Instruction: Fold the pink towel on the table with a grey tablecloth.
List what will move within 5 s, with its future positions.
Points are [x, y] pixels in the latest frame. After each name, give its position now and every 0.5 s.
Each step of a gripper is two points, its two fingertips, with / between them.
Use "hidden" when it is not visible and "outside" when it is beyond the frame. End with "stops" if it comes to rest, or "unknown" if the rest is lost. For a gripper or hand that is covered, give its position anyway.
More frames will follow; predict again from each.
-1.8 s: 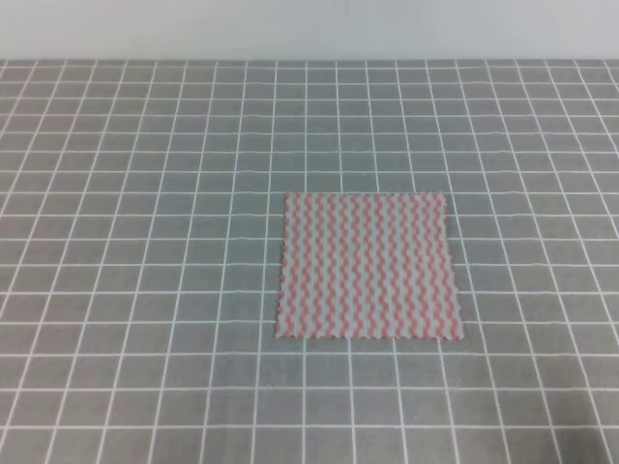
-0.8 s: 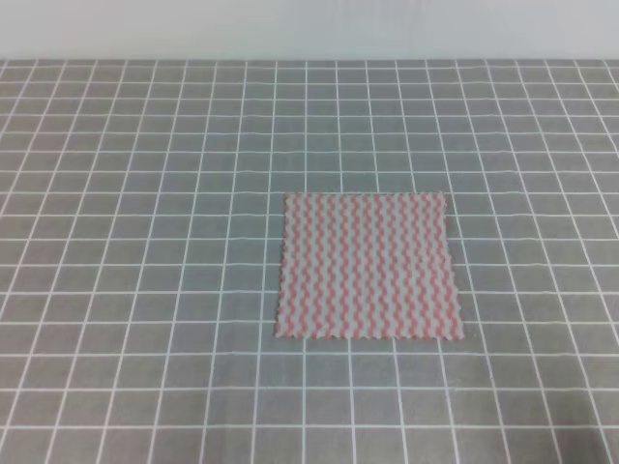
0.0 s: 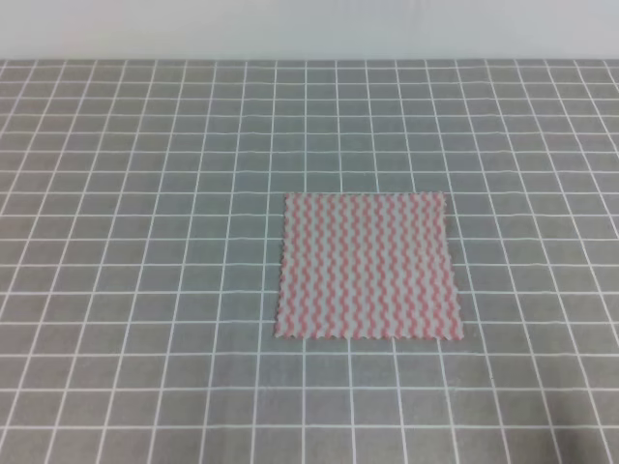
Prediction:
left gripper: outside outside outside outside outside [98, 259]/[89, 230] [244, 262]/[231, 236] [282, 263]/[270, 239] stops
right gripper: outside outside outside outside outside outside [504, 280]/[514, 308] [466, 283]/[483, 308] [426, 287]/[450, 310] [422, 295]/[446, 321] [421, 302]/[446, 331]

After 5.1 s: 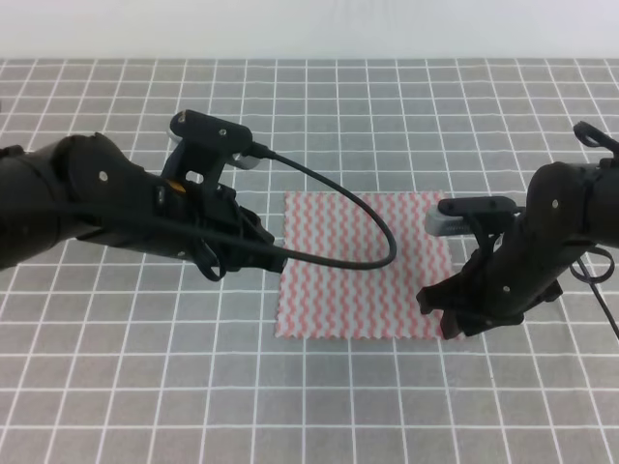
pink zigzag towel: [368, 265] [366, 264] [361, 259] [359, 252] [357, 245] [357, 241] [359, 238] [363, 235] [365, 233] stops
left gripper: [284, 264]/[273, 241] [276, 276]/[265, 247] [265, 337]/[275, 301] [276, 352]/[291, 316] [288, 367]/[307, 332] [296, 366]/[311, 321] [304, 343]/[308, 290] [316, 307]/[315, 253] [322, 289]/[320, 236] [320, 274]/[318, 223] [316, 267]/[314, 216]
right gripper: [421, 303]/[446, 332] [418, 292]/[448, 320] [409, 254]/[436, 280] [407, 236]/[434, 259] [405, 218]/[431, 238] [406, 212]/[432, 231] [407, 213]/[433, 230] [405, 219]/[433, 237] [407, 216]/[435, 231] [411, 204]/[440, 218] [408, 211]/[437, 226]

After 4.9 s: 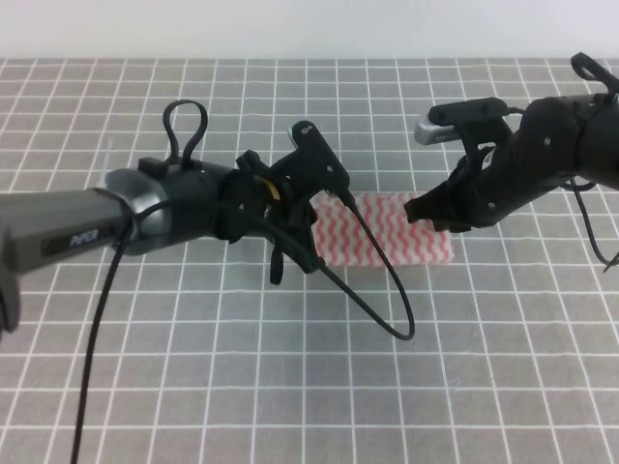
left gripper: [316, 268]/[314, 217] [315, 262]/[314, 212] [314, 256]/[313, 208] [316, 254]/[315, 205] [318, 251]/[317, 203] [309, 244]/[310, 200] [305, 235]/[309, 198] [312, 233]/[309, 199] [320, 234]/[308, 200] [323, 246]/[307, 212] [322, 254]/[307, 220]
right gripper: [408, 212]/[437, 226] [406, 210]/[435, 223] [403, 208]/[432, 219] [402, 206]/[431, 217] [401, 204]/[431, 214] [411, 195]/[438, 206] [423, 191]/[448, 204] [424, 196]/[444, 213] [422, 204]/[436, 224] [415, 206]/[428, 229] [410, 206]/[424, 230]

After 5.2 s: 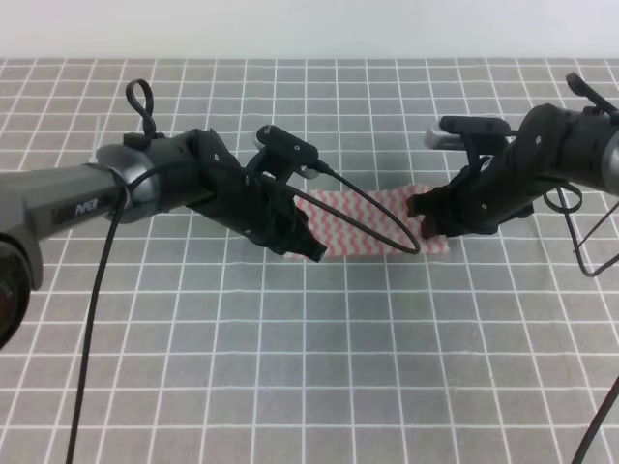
pink zigzag towel: [365, 221] [353, 221] [341, 220] [328, 220] [323, 222] stops
left gripper: [322, 254]/[307, 220] [322, 254]/[307, 220] [318, 220]/[306, 190] [312, 177]/[306, 152] [311, 169]/[305, 146] [310, 170]/[305, 147] [310, 175]/[304, 151] [304, 177]/[301, 153] [256, 165]/[268, 128] [205, 158]/[221, 109] outside
right gripper: [409, 207]/[425, 231] [390, 173]/[404, 200] [363, 167]/[373, 195] [334, 169]/[339, 197] [309, 183]/[315, 210] [290, 192]/[297, 217] [281, 189]/[275, 214] [290, 203]/[290, 228] [306, 94]/[304, 112] [326, 28]/[338, 55] [372, 73]/[394, 133]

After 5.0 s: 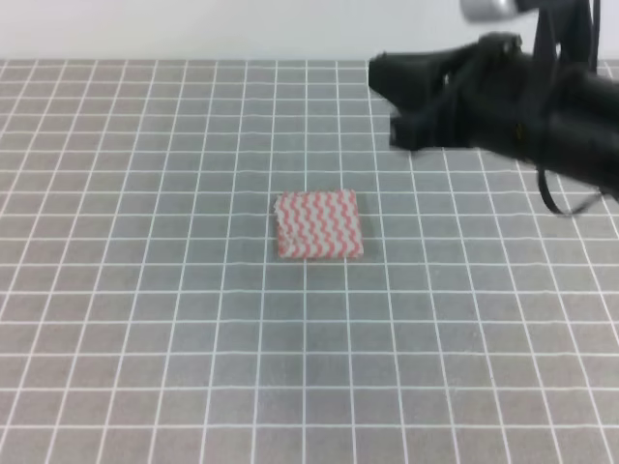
right gripper: [372, 73]/[394, 133] [464, 116]/[495, 218] [518, 124]/[558, 257] [538, 139]/[568, 267] [617, 198]/[612, 304] outside outside outside outside outside outside

